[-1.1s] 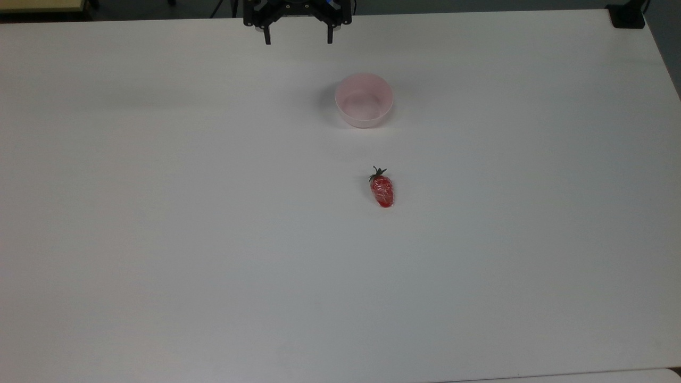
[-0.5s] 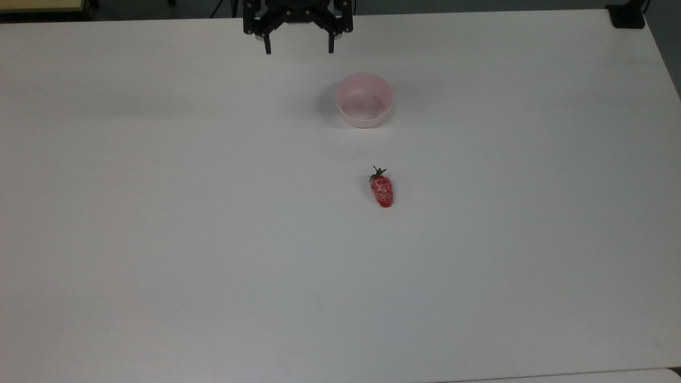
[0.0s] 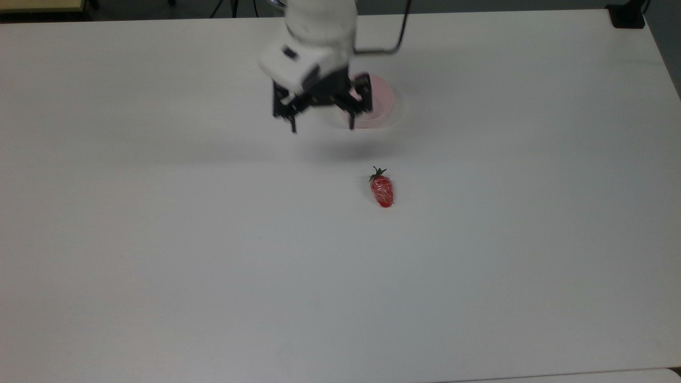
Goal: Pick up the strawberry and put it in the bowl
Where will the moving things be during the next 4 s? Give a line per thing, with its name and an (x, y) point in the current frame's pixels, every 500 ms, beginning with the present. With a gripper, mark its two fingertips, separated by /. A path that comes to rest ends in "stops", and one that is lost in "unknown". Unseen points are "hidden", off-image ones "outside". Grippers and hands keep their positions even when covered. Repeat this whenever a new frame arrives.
red strawberry: (381, 188) (381, 188) (381, 188) (381, 191) (351, 182) (291, 172) (297, 132) (342, 84) (363, 91)
gripper: (294, 126)/(347, 123) (349, 173)/(396, 169) (367, 196)/(400, 193) (373, 198)/(392, 196) (341, 188)/(361, 186) (274, 180)/(294, 178) (276, 143)/(296, 140) (338, 76)/(356, 70) (357, 104)/(388, 97)

